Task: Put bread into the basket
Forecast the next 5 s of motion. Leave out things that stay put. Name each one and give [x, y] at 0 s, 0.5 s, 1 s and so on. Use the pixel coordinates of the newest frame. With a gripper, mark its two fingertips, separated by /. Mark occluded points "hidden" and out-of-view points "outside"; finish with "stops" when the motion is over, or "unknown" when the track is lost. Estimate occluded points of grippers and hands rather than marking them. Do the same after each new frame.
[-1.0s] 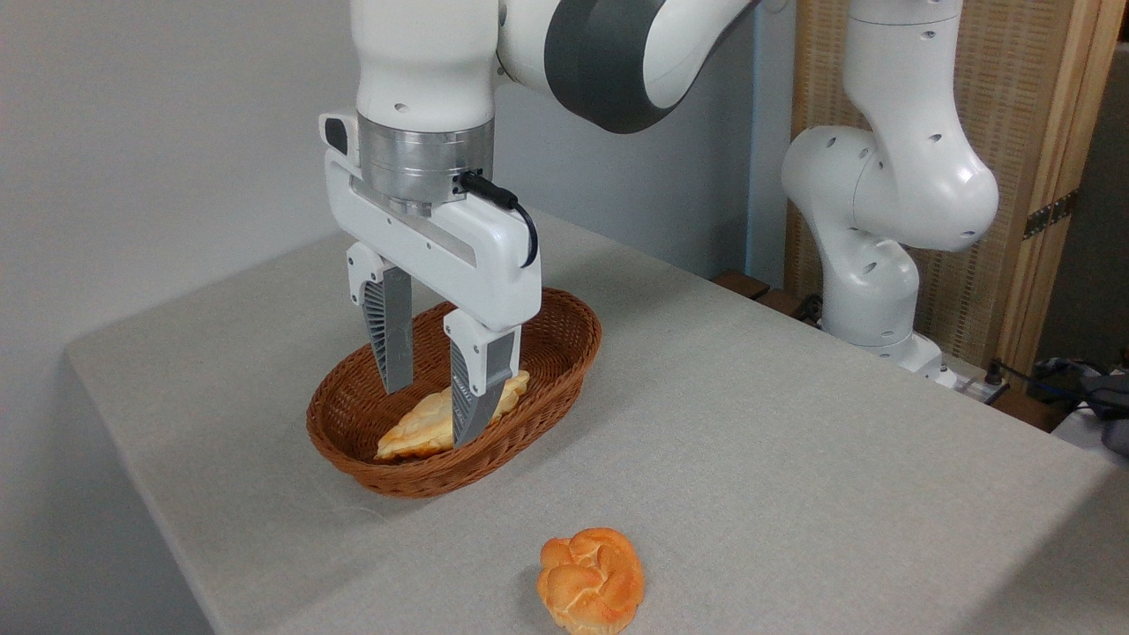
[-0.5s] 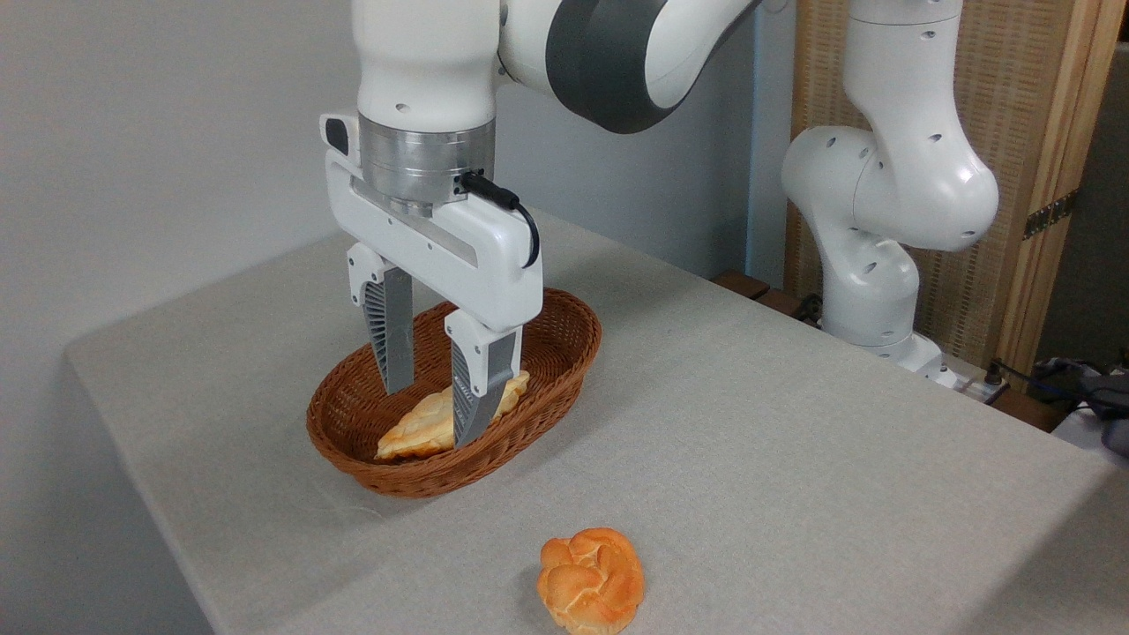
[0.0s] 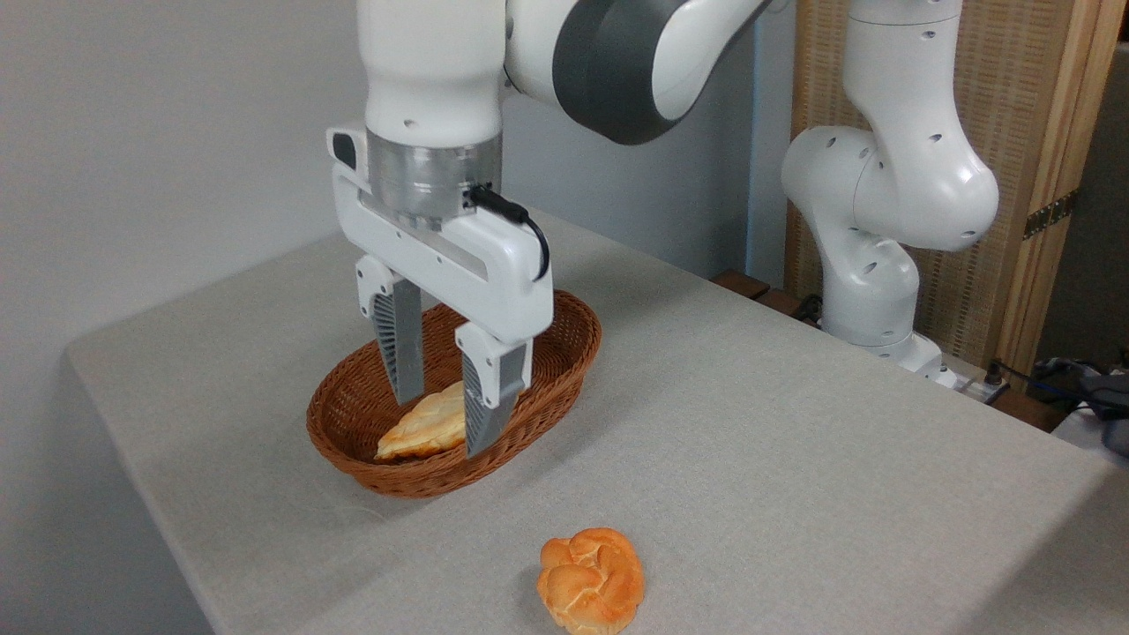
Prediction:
round orange knotted bun: [591, 580] [591, 580] [591, 580] [591, 580] [586, 578] [567, 566] [549, 555] [462, 475] [388, 399] [385, 400] [393, 429]
white gripper with grey fingers: [402, 404]/[471, 459] [482, 466]/[554, 522] [530, 523]/[608, 581] [544, 557]/[619, 614] [553, 567]/[620, 619] [539, 553]/[596, 598] [524, 540]/[572, 578] [439, 459]/[477, 494] [368, 383]/[400, 417] [357, 367]/[397, 408] [358, 376]/[413, 426]

